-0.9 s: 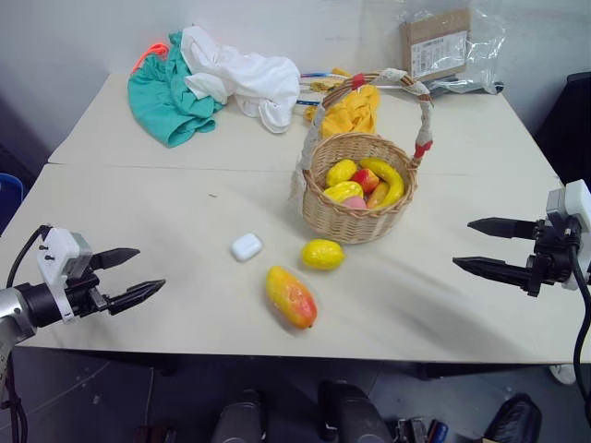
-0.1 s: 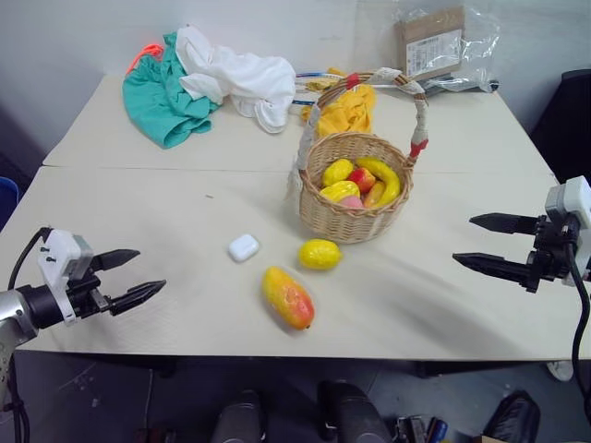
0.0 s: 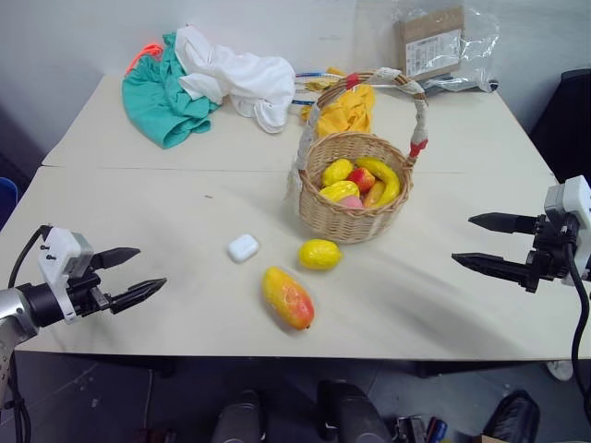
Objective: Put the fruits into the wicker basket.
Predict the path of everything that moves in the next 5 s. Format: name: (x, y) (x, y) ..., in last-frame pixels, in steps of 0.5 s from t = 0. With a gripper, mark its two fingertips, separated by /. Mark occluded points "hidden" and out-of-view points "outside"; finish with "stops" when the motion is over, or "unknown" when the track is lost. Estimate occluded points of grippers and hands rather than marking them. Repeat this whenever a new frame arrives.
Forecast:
white earbud case: (246, 247) (247, 245) (248, 244) (218, 233) (89, 258) (98, 254) (98, 254) (98, 254) (100, 253) (105, 249) (111, 246)
yellow-red mango: (292, 296) (292, 296) (292, 296) (292, 296) (292, 296) (296, 295) (296, 295) (299, 294) (312, 274) (344, 227) (377, 180)
yellow lemon: (322, 253) (322, 253) (322, 253) (322, 253) (322, 253) (329, 252) (329, 252) (329, 252) (330, 252) (335, 252) (339, 252)
wicker basket: (360, 170) (360, 170) (360, 170) (360, 170) (360, 170) (368, 170) (368, 170) (368, 170) (370, 170) (375, 170) (380, 170)
left gripper: (141, 250)/(167, 280) (202, 237)/(223, 265) (252, 227)/(267, 255) (220, 222)/(233, 237) (107, 253)/(113, 263) (136, 218)/(164, 254) (251, 249)/(244, 287) (304, 270)/(285, 301) (310, 262)/(296, 291) (320, 230)/(311, 266) (329, 198)/(326, 240)
right gripper: (468, 219)/(452, 256) (430, 217)/(416, 263) (397, 218)/(386, 270) (381, 213)/(371, 267) (356, 219)/(351, 269) (361, 229)/(359, 279) (393, 236)/(386, 288) (409, 241)/(397, 293) (410, 237)/(395, 289) (407, 234)/(391, 284) (405, 230)/(388, 279)

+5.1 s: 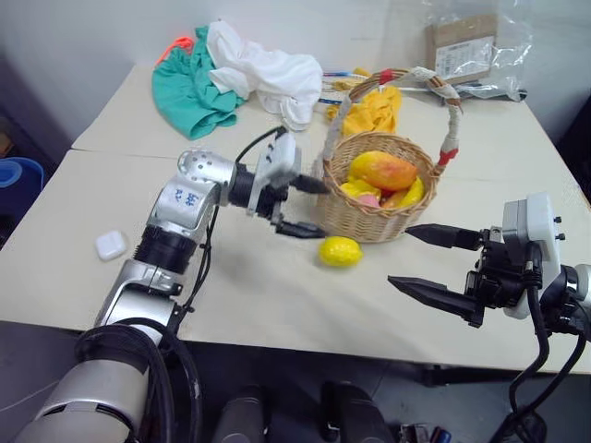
white earbud case: (112, 246) (112, 246) (112, 246) (110, 246) (105, 250) hidden hidden hidden hidden (101, 255) (101, 255)
yellow-red mango: (383, 171) (383, 174) (388, 180) (387, 177) (382, 174) (382, 171) (382, 168) (377, 165) (397, 166) (499, 176) (514, 198)
yellow lemon: (340, 252) (340, 252) (355, 229) (372, 172) (370, 187) (369, 188) (369, 190) (365, 190) (388, 194) (487, 209) (498, 223)
wicker basket: (381, 170) (381, 170) (381, 170) (380, 170) (375, 170) (378, 168) (381, 167) (375, 166) (397, 171) (501, 193) (511, 212)
left gripper: (331, 191)/(329, 234) (342, 242)/(346, 271) (360, 217)/(361, 244) (371, 155)/(383, 181) (350, 135)/(358, 181) (331, 137)/(341, 186) (312, 139)/(323, 192) (312, 137)/(324, 190) (317, 136)/(329, 189) (340, 144)/(348, 198) (339, 147)/(343, 199)
right gripper: (404, 230)/(387, 278) (404, 236)/(386, 284) (403, 233)/(385, 280) (406, 223)/(383, 267) (433, 183)/(402, 212) (435, 159)/(414, 177) (437, 135)/(425, 141) (414, 123)/(403, 123) (452, 131)/(441, 133) (574, 168)/(563, 175) (573, 190)/(562, 196)

